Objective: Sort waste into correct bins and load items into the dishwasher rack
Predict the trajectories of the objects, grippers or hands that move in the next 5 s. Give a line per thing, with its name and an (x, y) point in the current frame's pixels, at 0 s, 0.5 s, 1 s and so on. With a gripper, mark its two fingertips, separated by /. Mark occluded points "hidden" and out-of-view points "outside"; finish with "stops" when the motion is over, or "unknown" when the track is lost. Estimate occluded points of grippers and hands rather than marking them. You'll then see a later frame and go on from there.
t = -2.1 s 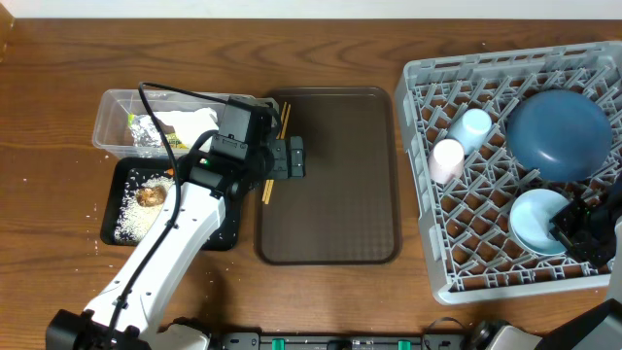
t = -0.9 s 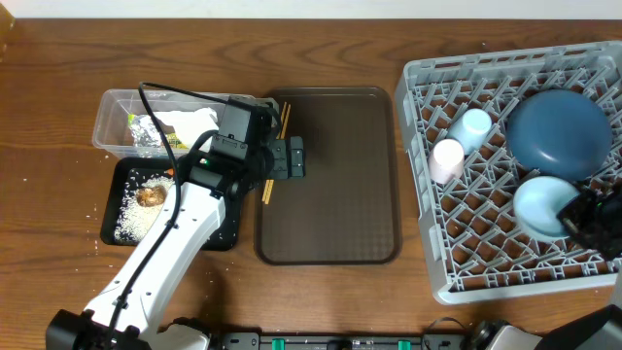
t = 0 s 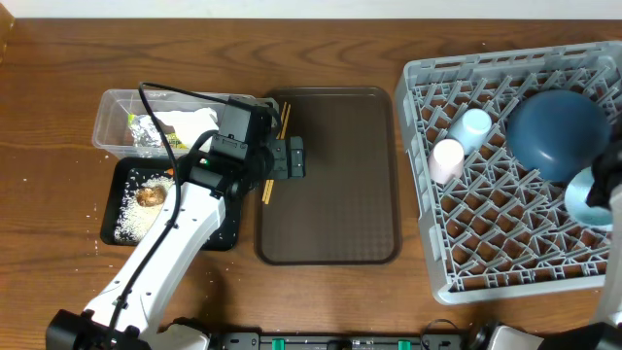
light blue bowl: (596, 198) hidden hidden hidden (620, 221) (620, 221) (620, 218) (620, 206) (618, 187) (586, 161) (539, 139)
robot's right gripper: outside outside (602, 187)/(602, 187) outside outside outside outside outside outside (617, 181)/(617, 181) (559, 148)/(559, 148)

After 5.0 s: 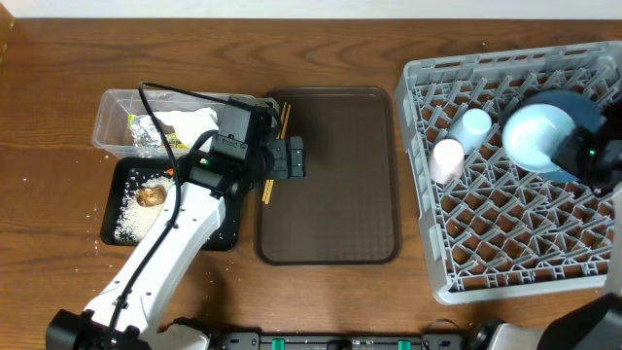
light blue bowl: (539, 139) (472, 121) (426, 112) (412, 117) (393, 124) (385, 128) (380, 129) (371, 130) (361, 129) (345, 120) (347, 124)
robot's left gripper: (255, 155)/(301, 151) (270, 122)/(315, 117) (332, 122)/(361, 120) (356, 133)/(390, 136) (356, 127)/(384, 127) (361, 122)/(370, 121) (352, 123)/(360, 122) (345, 121)/(352, 120) (352, 130)/(359, 129) (335, 121)/(341, 119) (341, 124)/(346, 122)
robot's right gripper: (559, 148)/(559, 148) (482, 117)/(482, 117) (448, 113)/(448, 113) (435, 115)/(435, 115) (410, 122)/(410, 122) (411, 123)/(411, 123) (387, 114)/(425, 110) (378, 126)/(407, 120) (374, 122)/(393, 115) (363, 125)/(377, 117) (359, 123)/(375, 112)

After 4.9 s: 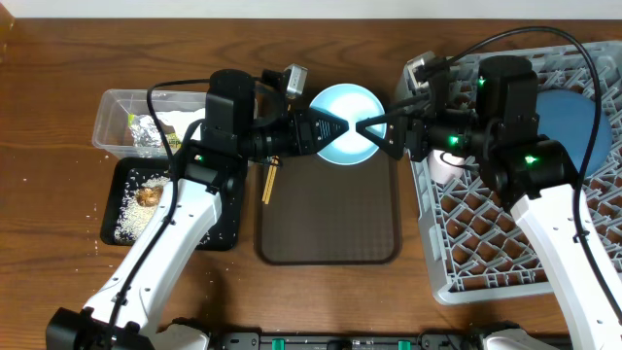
light blue bowl: (347, 123) (349, 127) (351, 130) (353, 142) (347, 128) (338, 119) (335, 114) (332, 110) (340, 114) stops
robot's left gripper: (340, 125)/(345, 123) (338, 118)/(343, 117) (336, 115)/(341, 113) (345, 119)/(357, 116) (341, 119)/(342, 119) (333, 107)/(334, 107) (330, 105)/(331, 105) (323, 101)/(323, 101) (332, 107)/(333, 107) stops
robot's right gripper: (359, 124)/(376, 113) (366, 116)/(374, 112) (370, 107)/(375, 104) (364, 108)/(368, 105) (356, 114)/(370, 98) (350, 137)/(367, 120) (328, 132)/(348, 112) (330, 118)/(356, 104) (333, 108)/(361, 95) (335, 124)/(358, 117) (339, 119)/(354, 114)

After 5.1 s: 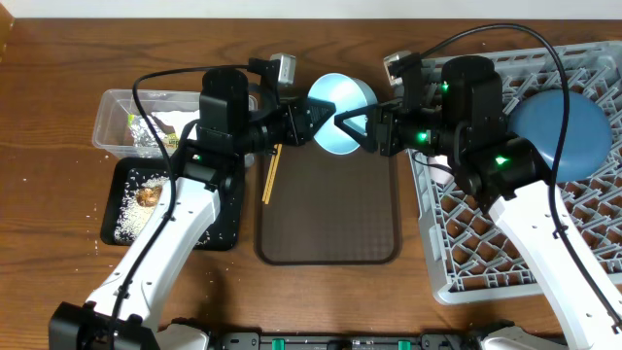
light blue bowl: (341, 114) (343, 112) (347, 110) (373, 105) (435, 119) (478, 143) (509, 168) (510, 177) (511, 185) (498, 190) (493, 192)
robot's left gripper: (328, 105)/(332, 105) (326, 104)/(333, 103) (306, 93)/(313, 92) (289, 94)/(296, 92) (284, 98)/(292, 96) (280, 102)/(288, 99) (279, 102)/(287, 99) (278, 101)/(286, 98) (278, 101)/(286, 98) (277, 101)/(287, 98) (268, 111)/(279, 107)
robot's right gripper: (339, 119)/(354, 114) (340, 117)/(356, 112) (343, 115)/(358, 110) (372, 109)/(388, 104) (429, 121)/(447, 119) (477, 150)/(500, 151) (505, 170)/(530, 173) (509, 179)/(534, 181) (500, 182)/(525, 184) (481, 182)/(533, 183) (466, 134)/(520, 137)

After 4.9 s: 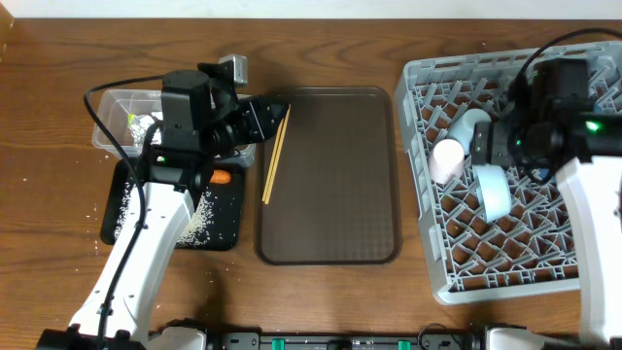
robot's left gripper: (272, 107)/(283, 104) (247, 132)/(260, 128) (261, 138)/(272, 136) (269, 136)/(279, 135) (268, 128)/(278, 127) (266, 131)/(276, 130) (261, 129)/(262, 129) (268, 151)/(269, 151) (265, 167)/(265, 167) (269, 171)/(270, 171) (289, 169)/(290, 169)
robot's right gripper: (472, 143)/(526, 146) (411, 120)/(458, 111) (397, 124)/(446, 112) (399, 131)/(449, 120) (402, 135)/(452, 124) stops

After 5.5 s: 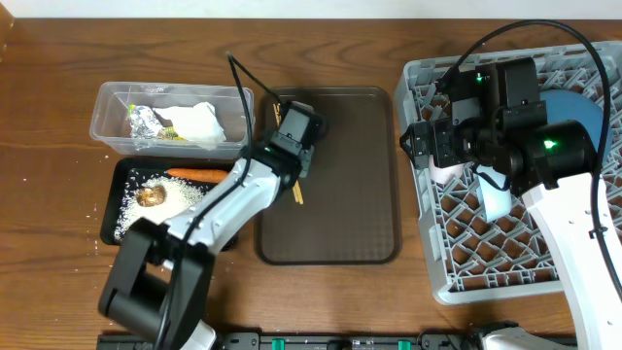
wooden chopstick: (286, 154) (293, 151) (299, 149) (309, 147) stops
wooden chopstick: (290, 154) (297, 152) (304, 150) (318, 147) (331, 145) stops
robot's left gripper: (280, 146)/(281, 147) (282, 147)/(282, 147) (282, 150)/(283, 151) (308, 152)/(309, 153) (291, 115)/(292, 115) (173, 101)/(224, 89) (176, 138)/(229, 125) (160, 138)/(208, 119) (172, 142)/(221, 123) stops
robot's right gripper: (405, 140)/(455, 129) (405, 141)/(456, 130) (405, 141)/(456, 130) (405, 141)/(456, 130) (398, 129)/(448, 116) (323, 112)/(368, 93) (313, 126)/(352, 114) (322, 133)/(345, 126) (324, 143)/(345, 137) (325, 147)/(342, 143) (314, 148)/(354, 141)

